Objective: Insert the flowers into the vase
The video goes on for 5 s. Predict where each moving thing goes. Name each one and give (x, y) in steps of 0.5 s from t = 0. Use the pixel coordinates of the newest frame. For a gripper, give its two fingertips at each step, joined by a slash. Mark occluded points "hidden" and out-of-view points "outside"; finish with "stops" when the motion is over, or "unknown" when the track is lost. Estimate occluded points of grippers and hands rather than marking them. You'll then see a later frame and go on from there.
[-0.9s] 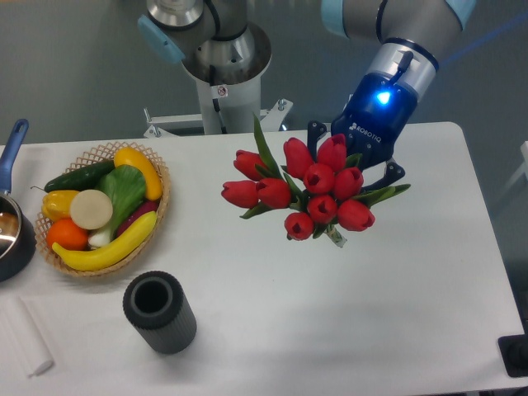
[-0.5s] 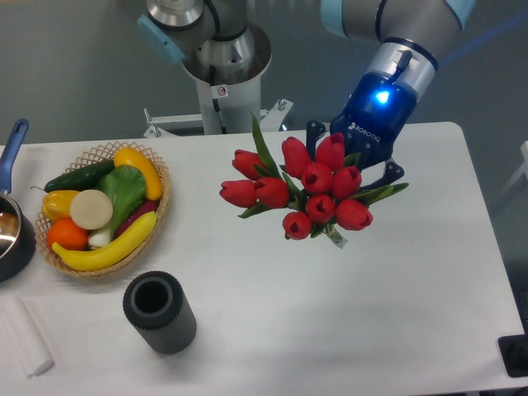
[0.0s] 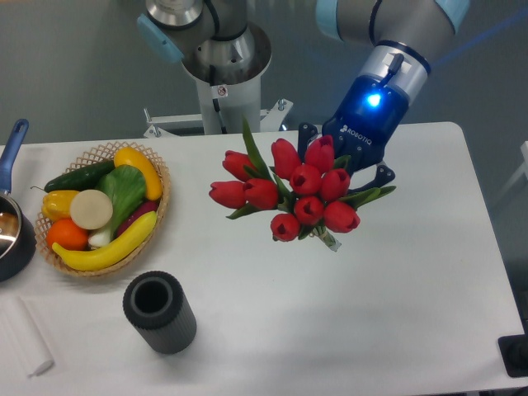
red tulip bouquet: (296, 191) (279, 186) (236, 180) (162, 180) (121, 197) (107, 215) (108, 230) (120, 254) (129, 273) (131, 281) (131, 283)
gripper: (320, 219)/(299, 206) (311, 222)/(290, 209) (267, 216)/(247, 200) (175, 226)/(160, 204) (141, 242)/(128, 219) (126, 258)/(114, 235) (126, 268)/(115, 245) (134, 283)/(123, 262) (144, 296)/(134, 277) (151, 304)/(141, 285) (163, 313)/(141, 270)

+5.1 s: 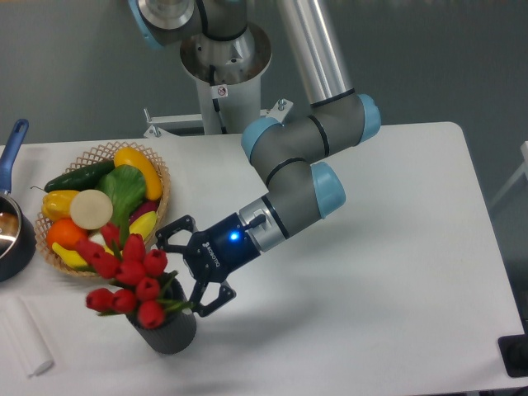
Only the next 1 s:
gripper: (167, 315)/(142, 266) (179, 315)/(152, 268) (203, 309)/(171, 264)

